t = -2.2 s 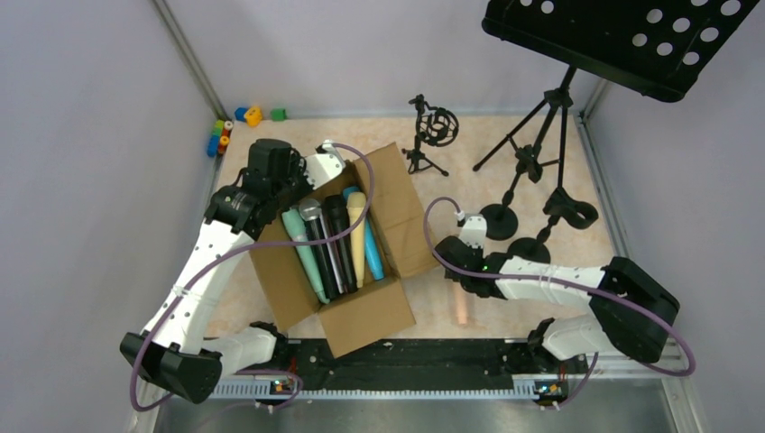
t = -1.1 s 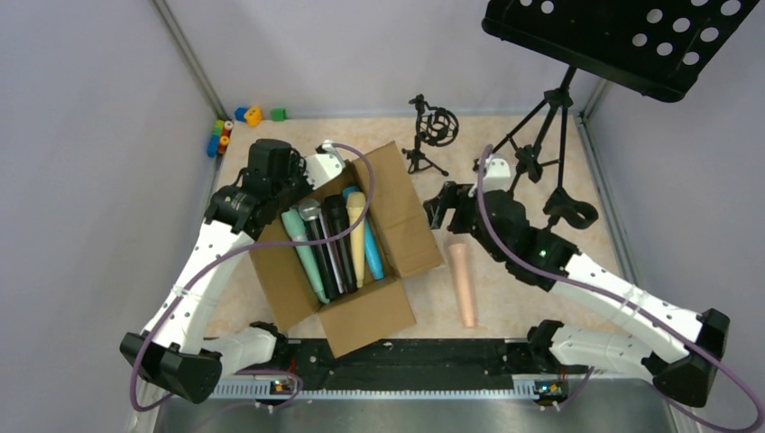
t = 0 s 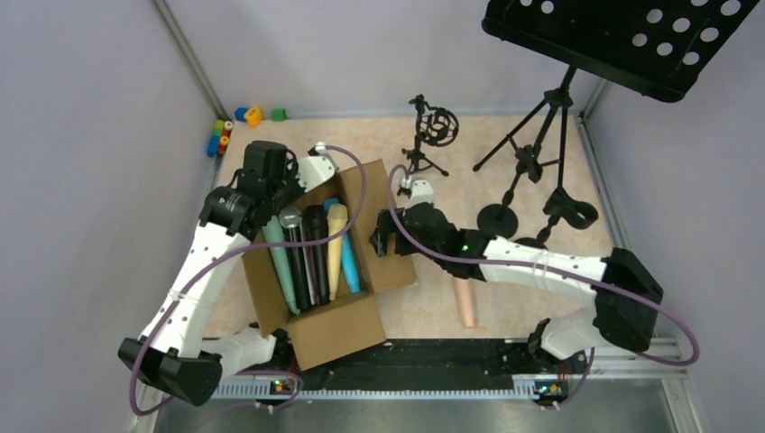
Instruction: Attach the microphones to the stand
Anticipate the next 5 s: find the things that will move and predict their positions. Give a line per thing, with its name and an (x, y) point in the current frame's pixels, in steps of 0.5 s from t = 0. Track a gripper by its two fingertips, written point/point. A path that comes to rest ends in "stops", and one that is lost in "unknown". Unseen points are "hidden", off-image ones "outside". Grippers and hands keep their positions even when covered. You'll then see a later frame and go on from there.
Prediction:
black microphone with silver head: (296, 260) (300, 261) (305, 264) (305, 265) (306, 265) (307, 266) (359, 257) (419, 244) (428, 257) (427, 270) (430, 270)
mint green microphone: (282, 264) (286, 266) (290, 271) (292, 273) (293, 274) (294, 275) (296, 275) (298, 275) (298, 273) (295, 271) (288, 264)
all-black microphone: (319, 254) (323, 256) (327, 257) (328, 258) (329, 260) (330, 261) (333, 261) (333, 261) (333, 258) (331, 256) (324, 249)
robot's right gripper: (371, 237)/(402, 231) (370, 221)/(407, 211) (325, 271)/(359, 253) (316, 270)/(341, 255) (301, 276)/(324, 262) (303, 275)/(314, 268) (349, 270)/(359, 263) (415, 255)/(426, 252) (422, 265)/(434, 264) (418, 276)/(430, 275) (423, 254)/(445, 250)

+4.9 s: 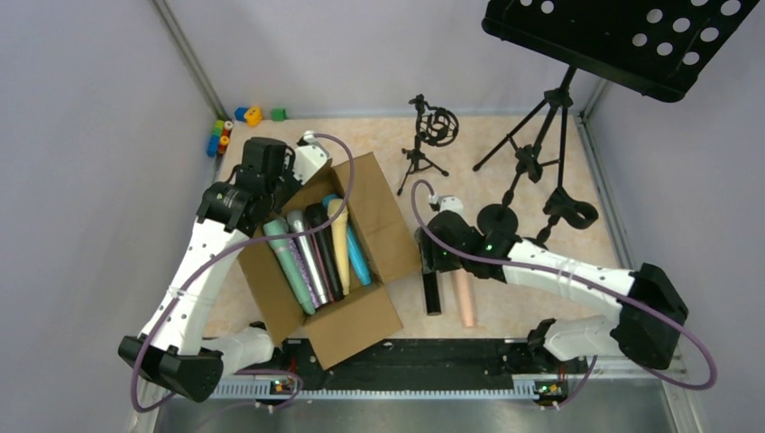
mint green microphone: (289, 267) (288, 264) (289, 263) (289, 263) (291, 263) (300, 260) (358, 252) (427, 258) (416, 270) (405, 272) (408, 273)
robot's right gripper: (421, 261)/(442, 257) (372, 241)/(398, 230) (317, 293)/(334, 275) (301, 277)/(316, 264) (285, 274)/(297, 265) (296, 270)/(302, 265) (353, 256)/(359, 251) (428, 259)/(436, 257) (406, 269)/(415, 268) (394, 275)/(416, 272) (387, 230)/(408, 226)

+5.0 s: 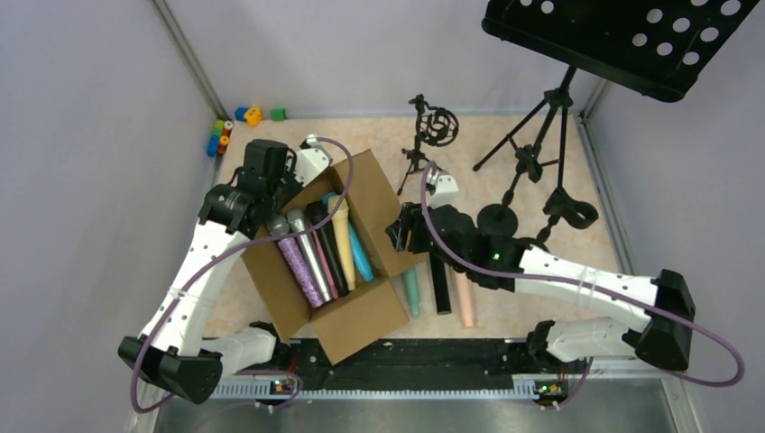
all-black microphone: (329, 249) (329, 249) (327, 250) (324, 251) (393, 226) (460, 244) (468, 259) stops
pale yellow microphone: (344, 243) (344, 243) (345, 244) (345, 244) (344, 244) (344, 244) (344, 244) (344, 244) (343, 244) (330, 242) (328, 244)
blue microphone: (350, 237) (350, 237) (350, 237) (350, 237) (350, 238) (350, 238) (350, 238) (350, 238) (349, 238) (335, 236) (333, 238)
robot's right gripper: (387, 229)/(407, 226) (332, 263)/(351, 254) (321, 266)/(337, 257) (321, 262)/(331, 256) (386, 237)/(397, 232) (458, 252)/(469, 251) (465, 263)/(477, 262) (448, 238)/(475, 236) (363, 263)/(389, 251) (346, 258)/(367, 247) (340, 267)/(360, 255)

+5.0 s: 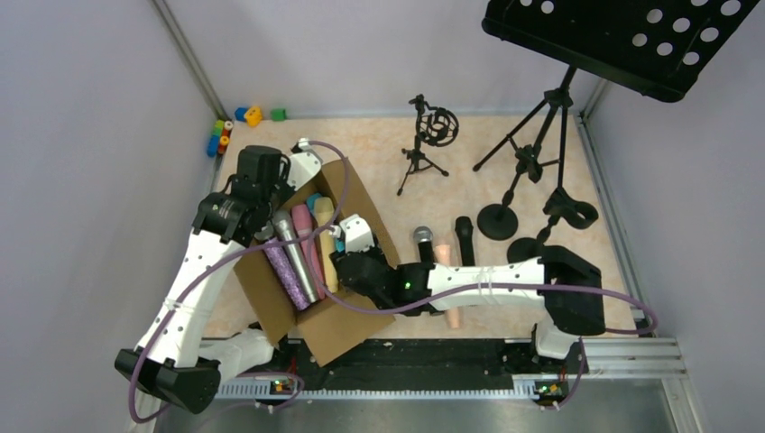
pale yellow microphone: (327, 244) (336, 246) (350, 244) (366, 241) (383, 239) (426, 252) (394, 263) (390, 263) (394, 261) (396, 260) hidden
robot's right gripper: (342, 266)/(361, 255) (312, 267)/(336, 253) (324, 262)/(346, 251) (322, 251)/(330, 247) (381, 239)/(392, 235) (422, 251)/(433, 250) (384, 260)/(394, 258) (376, 262)/(386, 260) (373, 251)/(399, 245) (347, 246)/(374, 234) (308, 278)/(330, 263)

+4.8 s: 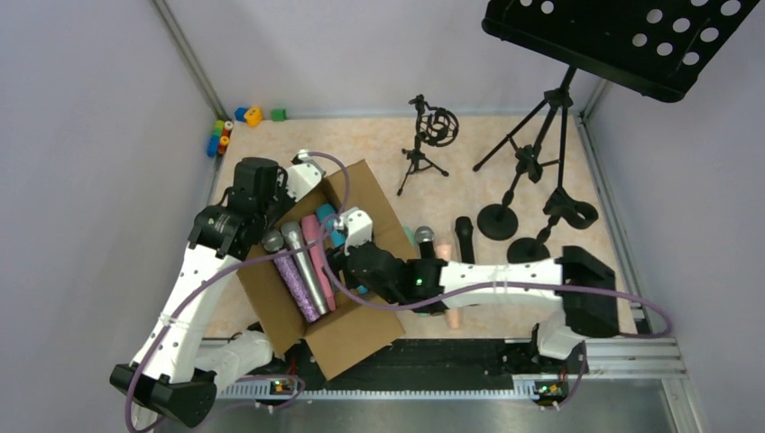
pink microphone: (319, 261) (320, 263) (320, 263) (325, 257) (355, 251) (391, 245) (407, 247) (385, 261) (377, 267) (382, 265) (385, 264)
blue microphone: (342, 248) (343, 248) (343, 248) (346, 244) (342, 242) (336, 240) (330, 240) (324, 243) (323, 244) (331, 244) (336, 244)
robot's right gripper: (324, 268)/(347, 253) (298, 274)/(318, 260) (301, 267)/(318, 257) (322, 257)/(339, 249) (325, 259)/(334, 254) (412, 204)/(423, 203) (393, 253)/(404, 250) (363, 265)/(373, 262) (366, 270)/(388, 263) (351, 235)/(373, 228) (312, 274)/(331, 261)

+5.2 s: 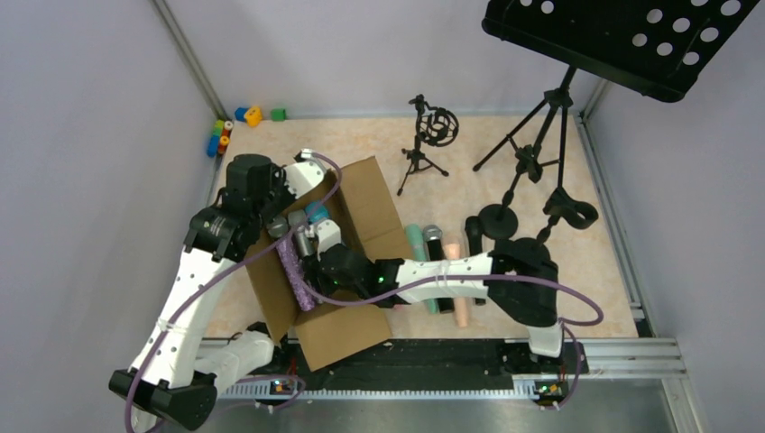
silver microphone: (308, 256) (310, 257) (321, 252) (385, 229) (404, 245) (395, 254) stops
robot's right gripper: (304, 280)/(321, 268) (305, 262)/(319, 254) (314, 260)/(324, 255) (385, 222)/(396, 218) (396, 249)/(406, 247) (385, 260)/(394, 258) (376, 245)/(400, 240) (331, 248)/(352, 236) (312, 263)/(334, 247) (318, 250)/(325, 245) (357, 233)/(366, 228)

